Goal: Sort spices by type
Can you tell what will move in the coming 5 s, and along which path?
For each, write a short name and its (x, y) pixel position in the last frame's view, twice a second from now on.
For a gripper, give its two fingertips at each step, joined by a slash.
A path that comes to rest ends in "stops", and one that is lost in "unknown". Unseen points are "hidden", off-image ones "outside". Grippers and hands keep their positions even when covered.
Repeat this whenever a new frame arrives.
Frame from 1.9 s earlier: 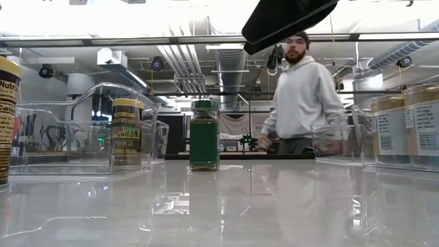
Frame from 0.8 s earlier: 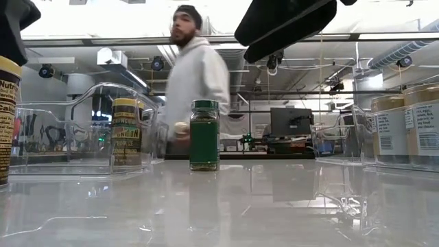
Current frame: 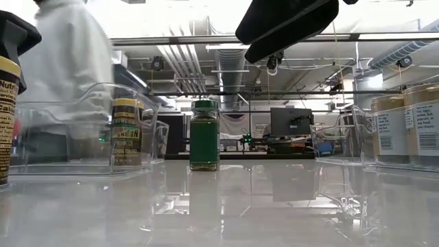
brown seasoning jar with yellow lid: (3, 119) (3, 103) (22, 102) (45, 104) (68, 107) (84, 118) (93, 127) (94, 130) stops
robot's left gripper: (16, 93)/outside (12, 94)/outside (44, 22)/(10, 2) (72, 48)/(62, 40) (81, 88)/(73, 88) (101, 103)/(94, 103) (106, 112)/(100, 112) (105, 114)/(99, 114) (106, 119)/(99, 120) (104, 120)/(96, 121) (104, 121)/(95, 122)
robot's right gripper: (240, 42)/(248, 61) (240, 42)/(248, 61) (240, 42)/(248, 60) (240, 43)/(248, 60) (234, 45)/(245, 62) (232, 46)/(243, 63) stops

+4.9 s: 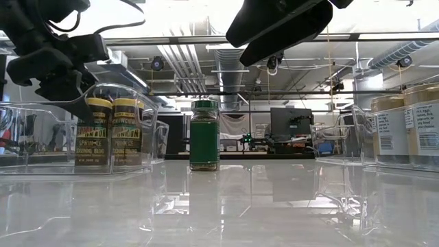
green oregano jar: (204, 136) (204, 136) (204, 136) (204, 136) (204, 136) (204, 136) (211, 136) (231, 134) (251, 132) (253, 132) (245, 133)
robot's left gripper: (103, 121)/(94, 123) (104, 118)/(94, 120) (117, 81)/(111, 76) (159, 43)/(155, 22) (188, 69)/(191, 54) (194, 95)/(207, 90) (201, 115)/(218, 116) (221, 114)/(235, 114) (223, 112)/(233, 109) (219, 115)/(224, 112) (222, 113)/(224, 114)
robot's right gripper: (231, 45)/(243, 64) (231, 46)/(243, 64) (233, 44)/(244, 63) (241, 56)/(250, 67) (258, 76)/(267, 77) (278, 93)/(287, 88) (280, 93)/(288, 89) (294, 96)/(297, 88) (287, 120)/(292, 108) (273, 155)/(287, 133) (270, 137)/(287, 115)

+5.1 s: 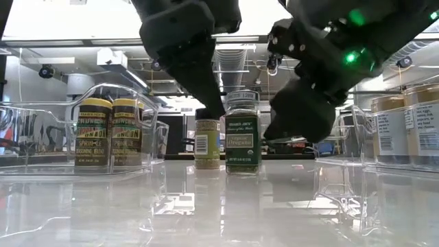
green oregano jar: (243, 133) (242, 133) (258, 132) (271, 132) (275, 132) (272, 131) (263, 131) (269, 131) stops
robot's left gripper: (220, 114)/(222, 115) (231, 112)/(230, 112) (255, 116)/(247, 109) (278, 129)/(272, 127) (280, 129)/(270, 129) (267, 131)/(255, 130) (260, 133)/(246, 132) (249, 137)/(233, 140) (251, 127)/(243, 129) (272, 134)/(272, 134) (275, 132)/(280, 132)
robot's right gripper: (269, 137)/(285, 114) (285, 139)/(296, 112) (296, 143)/(305, 115) (292, 136)/(303, 109) (291, 132)/(303, 107) (293, 159)/(289, 133) (273, 142)/(277, 115) (287, 141)/(290, 112) (294, 119)/(298, 96) (314, 109)/(321, 94) (314, 108)/(321, 93)

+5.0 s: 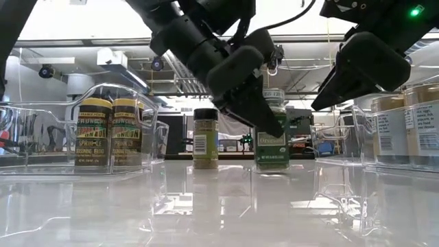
green oregano jar: (272, 131) (248, 40) (179, 91) (152, 120) (150, 128) (145, 130) (144, 132) (144, 132) (144, 132) (144, 132) hidden
robot's left gripper: (275, 132)/(280, 132) (254, 43)/(254, 38) (169, 86)/(171, 85) (152, 106)/(155, 106) (157, 122)/(158, 122) (151, 135)/(149, 135) (155, 139)/(151, 140) (156, 138)/(152, 139) (153, 140)/(150, 142) stops
robot's right gripper: (314, 108)/(321, 93) (314, 96)/(321, 84) (312, 99)/(319, 86) (295, 81)/(304, 69) (302, 73)/(311, 62) stops

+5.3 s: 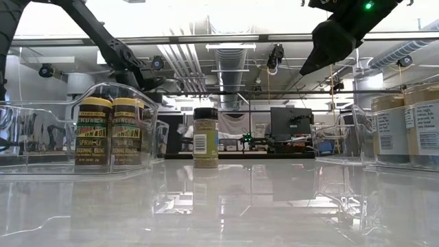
robot's left gripper: (151, 134)/(148, 136) (157, 111)/(156, 112) (182, 58)/(176, 45) (207, 18)/outside outside (197, 1)/outside outside outside outside outside outside
robot's right gripper: (302, 73)/(313, 64) (302, 70)/(313, 60) (289, 35)/(292, 33) outside/(343, 6) outside outside outside outside outside outside outside

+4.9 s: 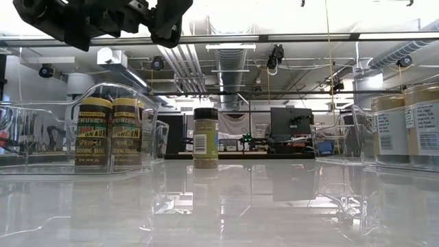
green oregano jar: hidden hidden hidden hidden (407, 68) (310, 110) (290, 120) (306, 123) (328, 125) (339, 127) (335, 130)
robot's left gripper: outside outside outside (188, 2)/outside outside (138, 37)/(95, 11) (116, 40)/(69, 7) (121, 38)/(74, 4) (146, 34)/(112, 5) (156, 34)/(128, 6) (159, 35)/(133, 7)
robot's right gripper: outside outside outside outside outside (339, 80)/(332, 95) (309, 96)/(303, 104) (348, 85)/(336, 89) (366, 104)/(346, 107) (365, 106)/(343, 109) (356, 110)/(336, 112)

